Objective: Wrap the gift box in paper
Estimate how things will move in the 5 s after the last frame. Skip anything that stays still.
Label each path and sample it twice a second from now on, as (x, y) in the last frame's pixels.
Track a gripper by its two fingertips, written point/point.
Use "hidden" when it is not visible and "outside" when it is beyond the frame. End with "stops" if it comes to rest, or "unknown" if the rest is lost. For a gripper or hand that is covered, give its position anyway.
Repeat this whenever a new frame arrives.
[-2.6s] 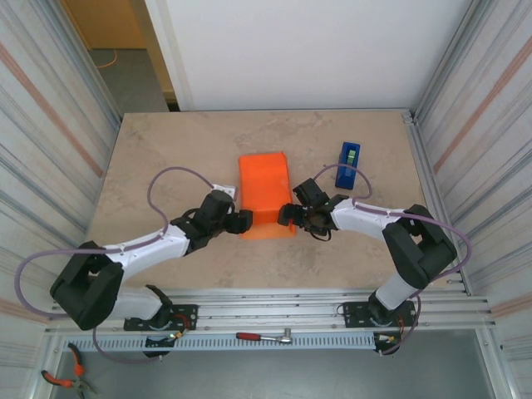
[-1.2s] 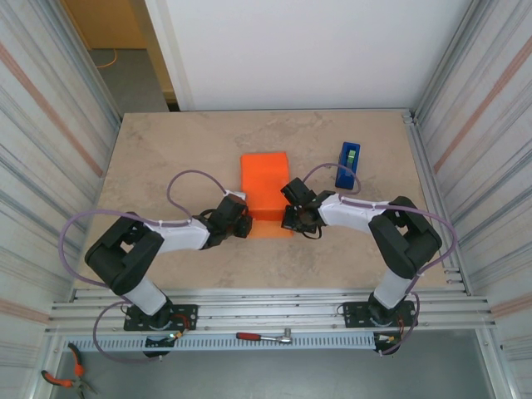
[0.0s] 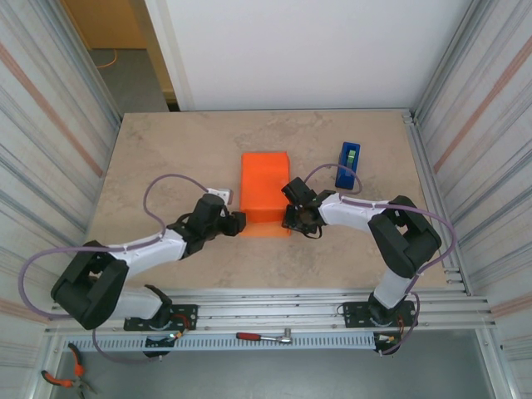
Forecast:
robot's left gripper: (229, 215)/(243, 217) (244, 217)/(245, 218) (246, 218)/(246, 218) (247, 219)/(248, 219) (243, 224)/(253, 226) (243, 225)/(248, 225) (244, 225)/(245, 225) (239, 225)/(247, 227) (223, 215)/(241, 214) (233, 217)/(248, 218) (235, 219)/(248, 220)
robot's right gripper: (288, 223)/(296, 225) (286, 223)/(295, 226) (281, 217)/(308, 225) (292, 227)/(293, 227) (292, 228)/(293, 228) (283, 223)/(310, 231) (282, 226)/(307, 232) (291, 228)/(295, 229) (283, 226)/(303, 232) (283, 220)/(305, 226) (281, 216)/(302, 223)

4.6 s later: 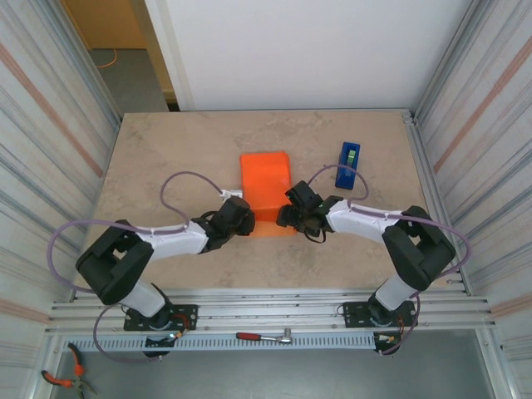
robot's right gripper: (283, 219)/(304, 226) (281, 216)/(301, 222) (282, 217)/(295, 221) (283, 224)/(295, 227) (285, 226)/(296, 229) (288, 224)/(299, 227) (292, 217)/(295, 218) (292, 218)/(292, 218) (288, 221)/(295, 223) (288, 223)/(289, 223) (278, 226)/(290, 229)

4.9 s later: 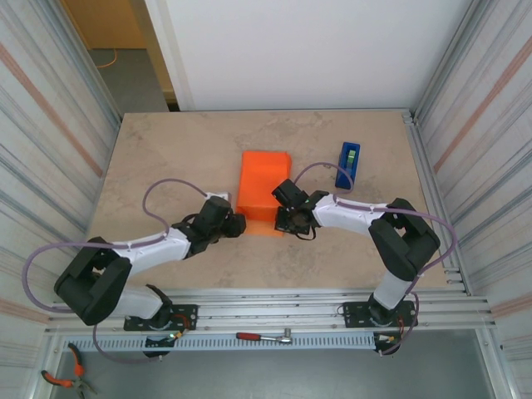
robot's left gripper: (229, 220)/(242, 220) (224, 220)/(242, 220) (220, 219)/(241, 220) (228, 219)/(239, 220) (239, 222)/(239, 222) (237, 220)/(244, 220) (224, 213)/(251, 216) (219, 208)/(246, 212) (231, 207)/(244, 210) (240, 213)/(241, 213) (241, 217)/(246, 218)
robot's right gripper: (282, 226)/(285, 226) (275, 220)/(303, 225) (280, 223)/(309, 228) stops

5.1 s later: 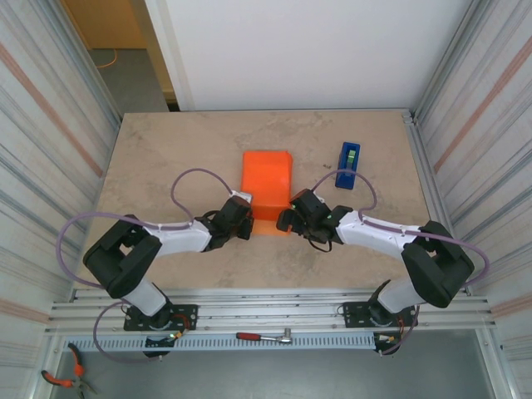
robot's left gripper: (242, 218)/(249, 220) (247, 223)/(248, 223) (243, 220)/(253, 222) (224, 202)/(252, 205) (222, 186)/(250, 191) (225, 184)/(253, 190) (226, 178)/(254, 186) (239, 174)/(261, 194) (244, 186)/(260, 211) (241, 190)/(260, 212) (237, 195)/(258, 213)
robot's right gripper: (284, 222)/(310, 230) (283, 222)/(309, 230) (286, 224)/(305, 229) (289, 225)/(298, 227) (295, 223)/(296, 223) (296, 222)/(297, 222) (292, 220)/(304, 223) (292, 219)/(308, 223) (300, 215)/(322, 223) (303, 213)/(327, 225) (298, 212)/(320, 223)

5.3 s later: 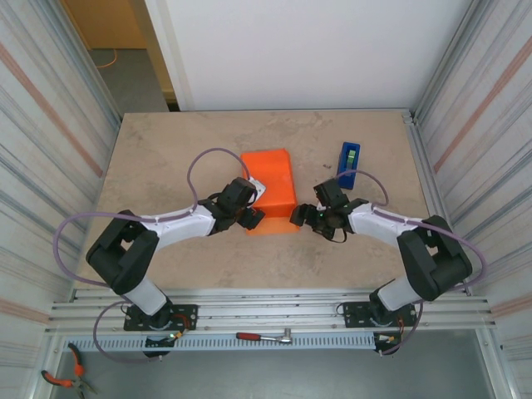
robot's left gripper: (236, 194)/(257, 211) (237, 195)/(258, 212) (237, 195)/(257, 213) (237, 195)/(257, 213) (238, 196)/(258, 214) (238, 197)/(258, 214) (238, 194)/(259, 212) (253, 178)/(272, 199) (259, 184)/(271, 208) (257, 186)/(266, 206) (259, 189)/(267, 208)
robot's right gripper: (294, 220)/(314, 228) (294, 222)/(305, 226) (293, 223)/(302, 226) (292, 225)/(297, 226) (292, 224)/(292, 224) (291, 223)/(291, 223) (293, 225)/(293, 225) (292, 225)/(293, 225) (292, 225)/(293, 225) (292, 224)/(292, 224) (287, 220)/(287, 220)

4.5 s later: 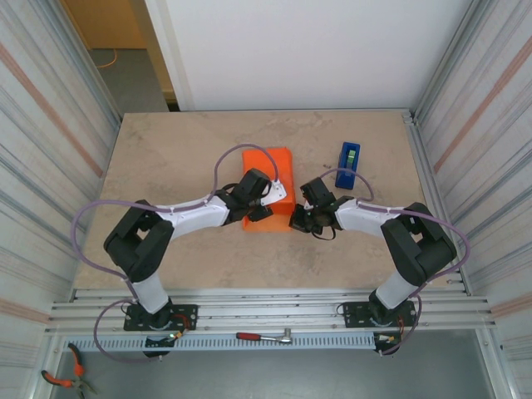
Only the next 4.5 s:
robot's left gripper: (257, 186)/(266, 206) (259, 189)/(267, 208) (260, 190)/(268, 208) (261, 190)/(268, 208) (261, 191)/(268, 207) (261, 191)/(268, 207) (265, 190)/(274, 208) (264, 173)/(276, 189) (258, 180)/(269, 196) (259, 181)/(270, 196)
robot's right gripper: (292, 224)/(292, 224) (287, 220)/(287, 220) (283, 217)/(284, 217) (279, 214)/(280, 214) (275, 212)/(279, 216) (281, 213)/(286, 217) (302, 219)/(302, 219) (299, 224)/(299, 224) (287, 217)/(288, 217) (280, 215)/(280, 215)

